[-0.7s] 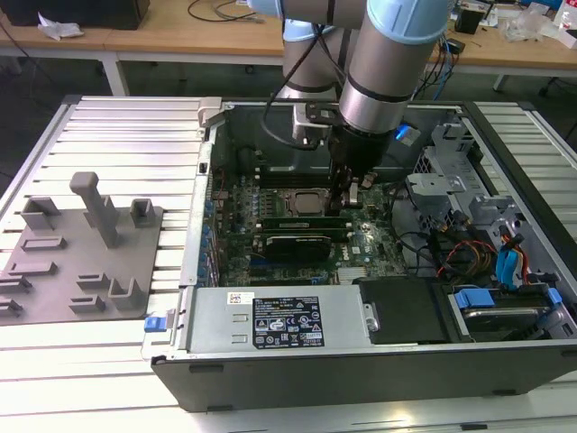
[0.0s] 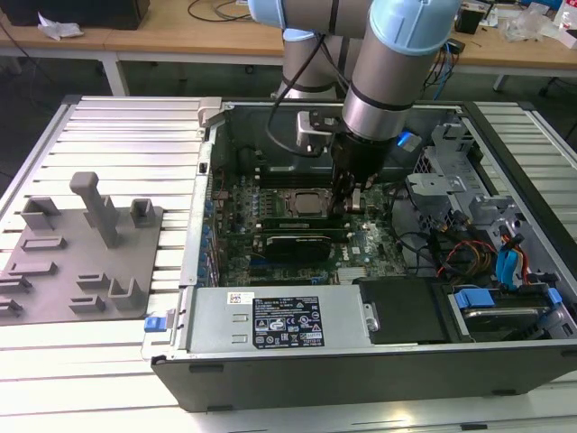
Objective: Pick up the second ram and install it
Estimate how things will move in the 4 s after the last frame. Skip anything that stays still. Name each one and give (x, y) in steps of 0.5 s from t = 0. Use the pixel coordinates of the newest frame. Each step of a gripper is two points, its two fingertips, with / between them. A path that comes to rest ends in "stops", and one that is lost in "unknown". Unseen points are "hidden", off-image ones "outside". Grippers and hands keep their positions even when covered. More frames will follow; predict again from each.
robot gripper: (335, 218)/(335, 214) (323, 219)/(323, 214) (305, 219)/(305, 214) (288, 219)/(288, 215) (279, 221)/(279, 216) (284, 219)/(284, 214) (290, 212)/(290, 208) (298, 202)/(298, 197) (306, 191)/(306, 187)

